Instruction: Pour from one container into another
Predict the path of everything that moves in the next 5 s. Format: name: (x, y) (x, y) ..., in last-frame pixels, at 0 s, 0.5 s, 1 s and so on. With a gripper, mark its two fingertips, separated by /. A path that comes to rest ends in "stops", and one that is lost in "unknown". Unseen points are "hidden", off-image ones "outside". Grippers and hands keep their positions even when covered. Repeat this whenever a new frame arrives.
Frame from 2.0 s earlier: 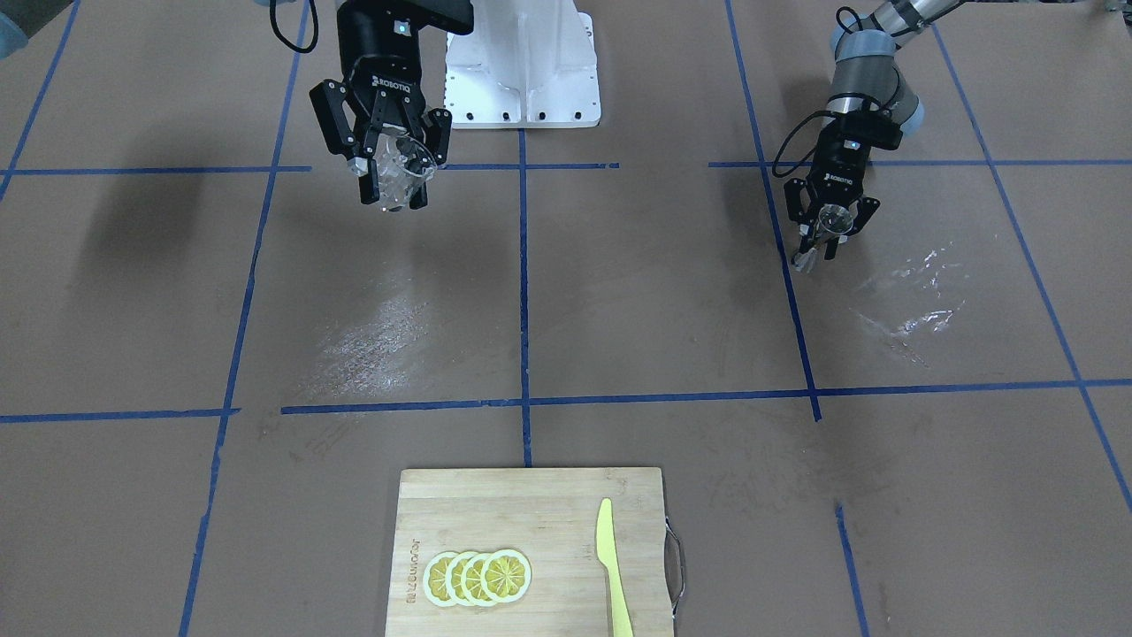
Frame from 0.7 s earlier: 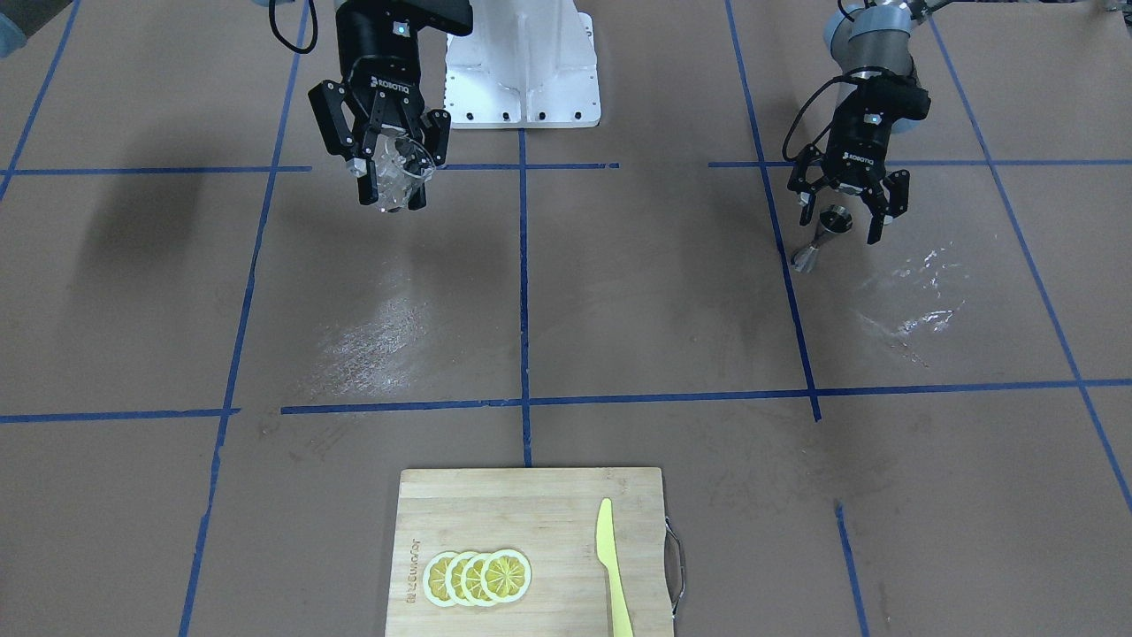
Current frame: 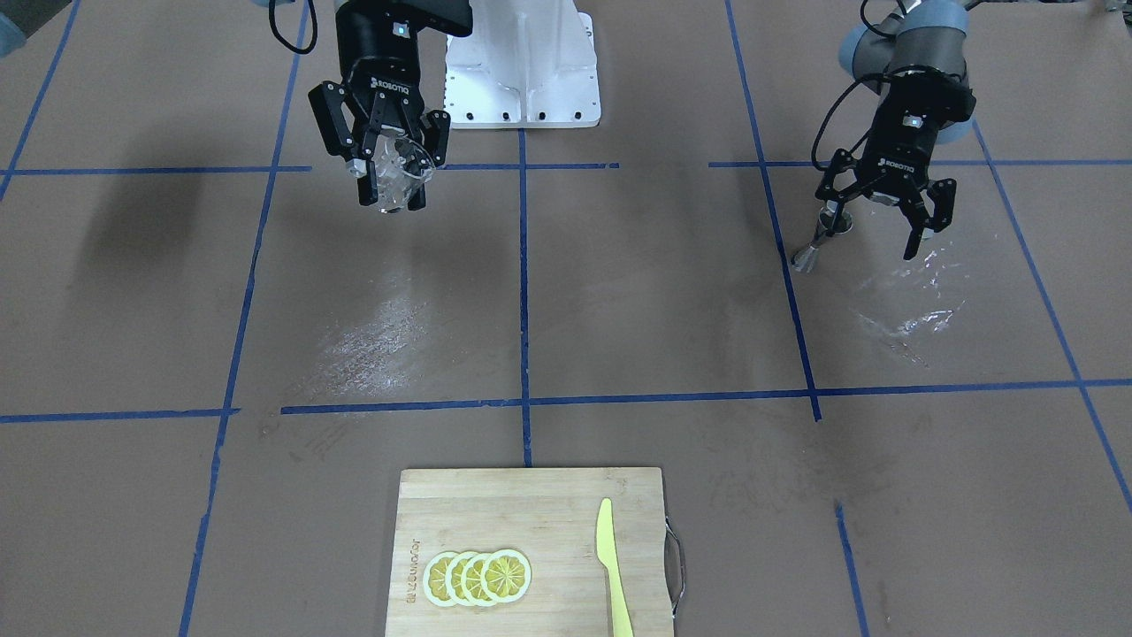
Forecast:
clear glass cup: (400, 173) (399, 175) (398, 177) (397, 178) (396, 179) (381, 184) (342, 198) (303, 212) (286, 226) (276, 240) (264, 253)
robot's left gripper: (906, 258)/(833, 237) (1011, 313)/(926, 291) outside/(1057, 323) outside outside outside outside stops
robot's right gripper: (412, 206)/(368, 201) (412, 207)/(368, 202) (411, 208)/(367, 203) (409, 210)/(365, 205) (407, 210)/(364, 205) (407, 209)/(364, 204) (371, 219)/(324, 218) (326, 238)/(280, 241) (308, 261)/(266, 262) (289, 270)/(250, 270) (282, 277)/(245, 276)

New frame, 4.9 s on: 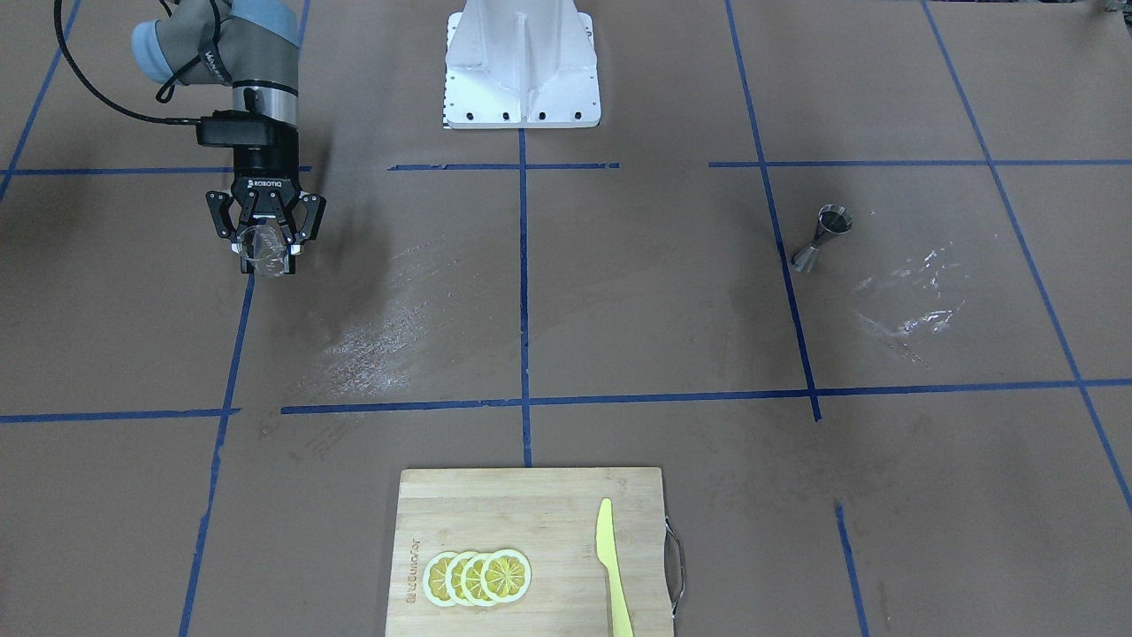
clear glass cup: (267, 251) (253, 257) (240, 264) (232, 267) (233, 267) (233, 264) (245, 266) stops
robot's right gripper: (286, 276)/(249, 276) (259, 279)/(223, 278) (249, 291)/(215, 291) (253, 293)/(219, 293) (271, 287)/(217, 288) (280, 283)/(217, 284) (280, 283)/(221, 285) (281, 281)/(223, 284) (284, 263)/(216, 268) (244, 292)/(169, 298) (151, 331)/(70, 337)

